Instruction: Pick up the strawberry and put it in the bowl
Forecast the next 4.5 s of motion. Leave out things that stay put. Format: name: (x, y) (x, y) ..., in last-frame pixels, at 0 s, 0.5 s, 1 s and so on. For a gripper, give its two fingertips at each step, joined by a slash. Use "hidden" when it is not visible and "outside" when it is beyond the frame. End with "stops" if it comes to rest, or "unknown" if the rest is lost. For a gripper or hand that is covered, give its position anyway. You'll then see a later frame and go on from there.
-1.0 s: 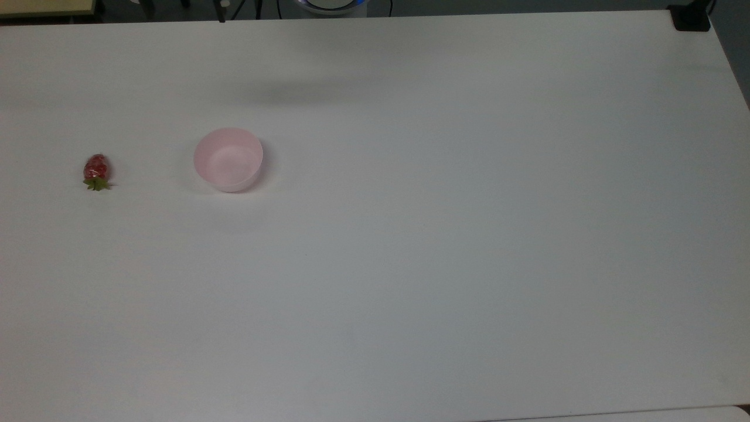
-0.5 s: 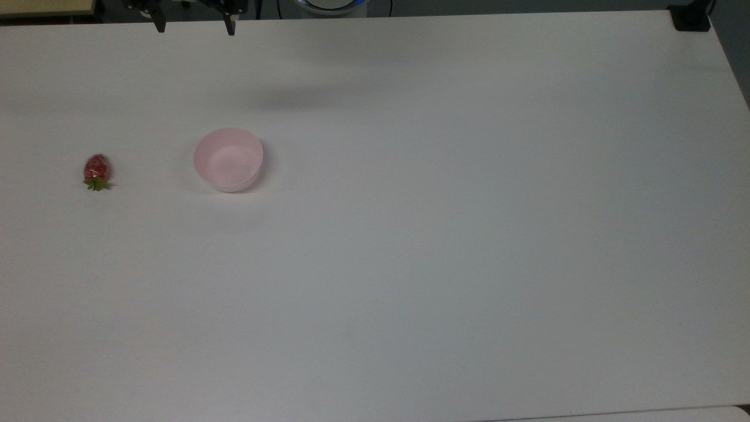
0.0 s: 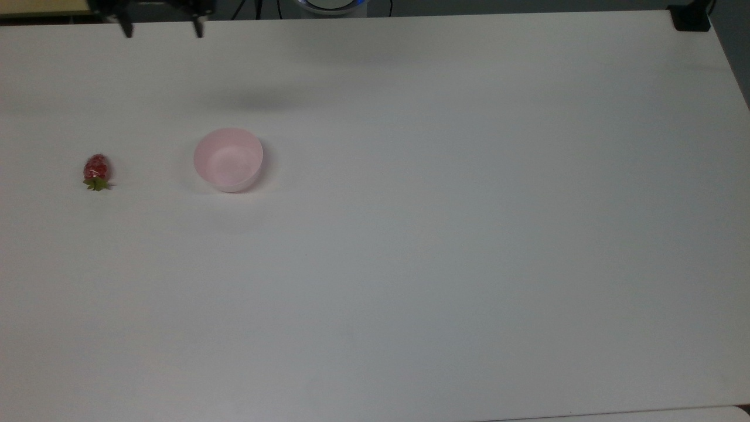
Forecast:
red strawberry: (97, 172) (97, 172) (97, 172) (97, 172) (94, 176) (55, 163) (120, 160) (220, 154) (233, 159) (234, 162)
gripper: (132, 34)/(196, 34) (57, 103)/(117, 107) (73, 150)/(125, 147) (76, 168)/(116, 167) (87, 179)/(110, 178) (48, 170)/(74, 170) (91, 164)/(118, 163) (218, 158)/(240, 151) (200, 152)/(250, 142) (229, 36)/(292, 42)

